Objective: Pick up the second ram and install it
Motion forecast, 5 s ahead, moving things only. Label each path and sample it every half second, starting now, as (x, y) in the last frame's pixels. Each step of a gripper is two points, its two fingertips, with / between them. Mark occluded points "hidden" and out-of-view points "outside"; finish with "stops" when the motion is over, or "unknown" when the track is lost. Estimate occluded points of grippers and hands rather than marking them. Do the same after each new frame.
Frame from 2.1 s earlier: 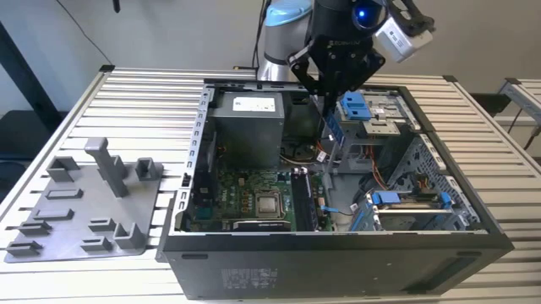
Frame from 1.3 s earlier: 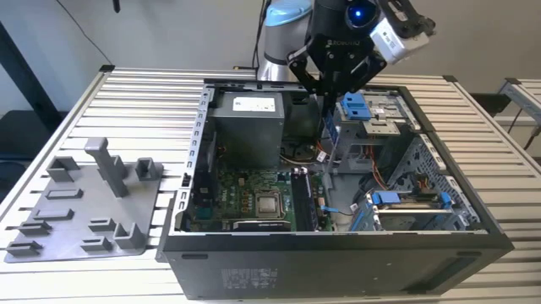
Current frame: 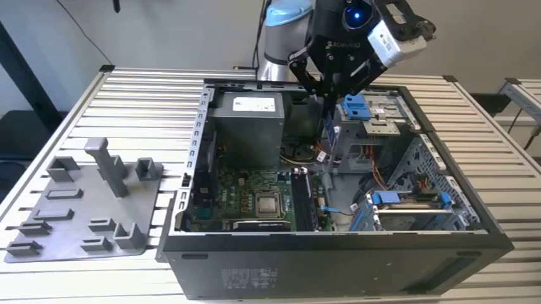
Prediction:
blue RAM stick: (330, 122) (329, 128) (329, 132) (328, 134) (328, 135) (327, 138) (326, 143) (325, 148) (325, 152) stops
gripper: (328, 114)/(326, 114) (328, 118)/(325, 118) (328, 121)/(325, 121) (326, 122)/(324, 122) (326, 122)/(324, 122) (326, 124)/(323, 124) (325, 129)/(322, 129) (324, 134)/(322, 134) stops

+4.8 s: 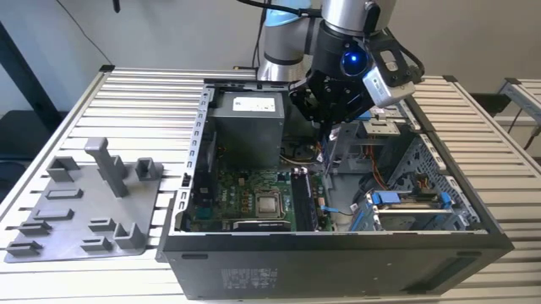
blue RAM stick: (325, 152) (324, 154) (323, 157) (322, 159) (322, 162) (321, 163) (321, 165) (320, 166) (318, 171) (317, 175) (312, 180)
gripper: (324, 137)/(321, 137) (324, 137)/(321, 137) (323, 139)/(321, 139) (322, 143)/(320, 143) (321, 147)/(319, 147) (321, 149)/(319, 149) (321, 149)/(318, 149) (320, 151)/(317, 151) (318, 156)/(315, 156) (317, 161)/(314, 160) (313, 165)/(310, 165)

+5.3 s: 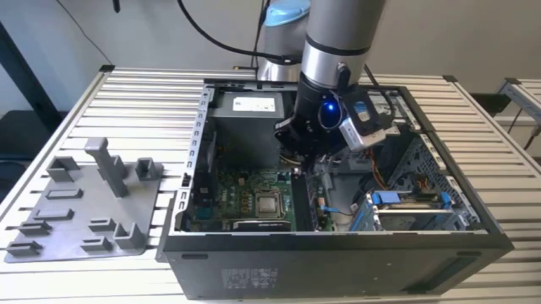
blue RAM stick: (309, 182) (307, 186) (306, 189) (306, 192) (305, 195) (304, 198) (303, 200) (303, 202) stops
gripper: (309, 167)/(307, 167) (307, 171)/(305, 171) (307, 175)/(304, 175) (306, 179)/(304, 179) (305, 182)/(303, 182) (304, 185)/(302, 185) (303, 186)/(301, 186) stops

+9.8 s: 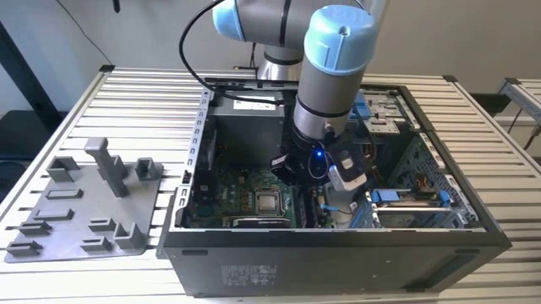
gripper: (302, 193)/(300, 193) (302, 193)/(300, 193) (304, 193)/(298, 193) (306, 187)/(300, 187) (307, 182)/(301, 182) stops

